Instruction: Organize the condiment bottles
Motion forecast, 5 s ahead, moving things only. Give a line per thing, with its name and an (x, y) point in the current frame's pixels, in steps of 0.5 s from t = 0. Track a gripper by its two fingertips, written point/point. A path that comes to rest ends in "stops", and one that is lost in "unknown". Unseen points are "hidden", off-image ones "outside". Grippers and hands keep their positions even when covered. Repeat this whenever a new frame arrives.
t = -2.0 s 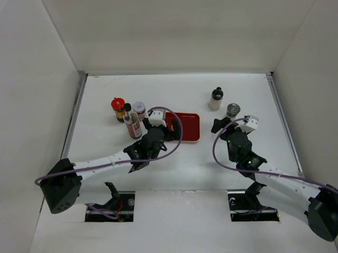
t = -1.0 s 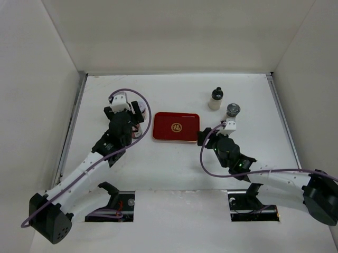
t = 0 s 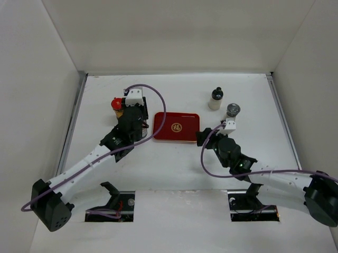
tall clear bottle with red label: (138, 121) (165, 110) (176, 110) stops
small jar with white lid: hidden (139, 111) (139, 111) (139, 111) (139, 111) hidden hidden hidden hidden (154, 115) (159, 117)
robot's left gripper: (134, 101)/(141, 101) (161, 88)/(168, 89) (174, 89)/(180, 90) (174, 89)/(181, 89) (163, 88)/(181, 89) (134, 104)/(151, 102) (130, 112)/(146, 109) (132, 107)/(146, 105) (135, 107)/(146, 106) (147, 105)/(159, 105) (152, 109)/(164, 109)
robot's right gripper: (196, 131)/(209, 131) (201, 127)/(214, 128) stops

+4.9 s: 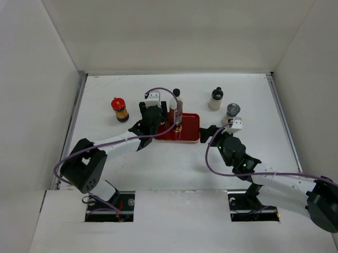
shaker with grey lid: (231, 114) (231, 114) (231, 114) (231, 114) (231, 114) (230, 114) (212, 113) (197, 114) (191, 115) stops
robot's left gripper: (151, 109)/(163, 109) (154, 112)/(166, 112) (151, 108)/(169, 107) (147, 114)/(159, 113) (144, 122)/(157, 120) (144, 123)/(156, 121) (141, 121)/(153, 119) (139, 122)/(151, 119) (137, 122)/(150, 118) (117, 108)/(134, 99) (111, 109)/(128, 102)
robot's right gripper: (200, 128)/(214, 129) (200, 128)/(214, 129) (204, 128)/(211, 129) (211, 114)/(227, 118) (228, 104)/(245, 111) (226, 108)/(242, 113) (212, 105)/(225, 107) (189, 107)/(202, 106) (185, 106)/(202, 106) (207, 123)/(214, 124) (199, 131)/(214, 132)

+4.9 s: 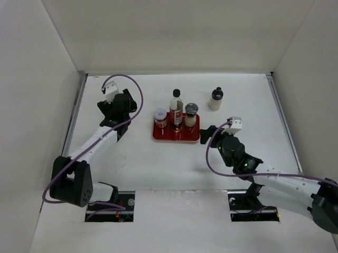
sauce jar with red lid: hidden hidden hidden (139, 115) hidden hidden hidden (168, 125) stops
robot's left gripper: (111, 109)/(127, 102) (111, 110)/(126, 104) (114, 113)/(126, 109) (142, 115)/(157, 115) (161, 116)/(174, 118) (164, 119)/(177, 120) (162, 120)/(176, 122) (153, 114)/(172, 115) (131, 126)/(148, 122) stops
robot's right gripper: (201, 129)/(215, 130) (197, 132)/(212, 132) (197, 131)/(212, 131) (199, 130)/(214, 131) (201, 129)/(216, 130) (201, 129)/(217, 131) (202, 129)/(218, 130) (210, 117)/(217, 118) (210, 94)/(226, 99) (211, 96)/(225, 99) (215, 96)/(225, 98)

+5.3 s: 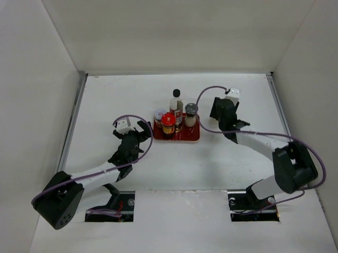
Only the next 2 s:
white bottle with black cap: hidden (196, 128) (187, 129) (184, 130) (184, 130)
robot's left gripper: (132, 127)/(149, 122) (131, 126)/(148, 120) (129, 126)/(146, 120) (125, 130)/(141, 122) (123, 129)/(139, 120)
robot's right gripper: (215, 108)/(226, 110) (197, 123)/(208, 123) (182, 125)/(193, 123) (183, 121)/(201, 119) (214, 118)/(230, 125)

